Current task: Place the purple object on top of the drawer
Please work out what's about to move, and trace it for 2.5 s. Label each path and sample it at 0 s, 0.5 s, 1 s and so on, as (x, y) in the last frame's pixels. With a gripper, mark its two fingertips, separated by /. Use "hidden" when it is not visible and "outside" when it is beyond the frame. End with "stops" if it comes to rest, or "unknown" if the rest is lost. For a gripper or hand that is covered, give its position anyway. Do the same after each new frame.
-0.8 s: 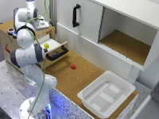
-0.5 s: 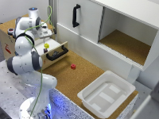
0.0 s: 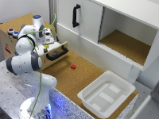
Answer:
dark purple block: (45, 51) (45, 51) (45, 51) (46, 50) (46, 44) (44, 37)
gripper: (48, 44)/(39, 46) (51, 47)/(42, 48) (51, 48)/(42, 48) (49, 49)/(45, 49) (49, 42)/(45, 43) (46, 34)/(43, 35)

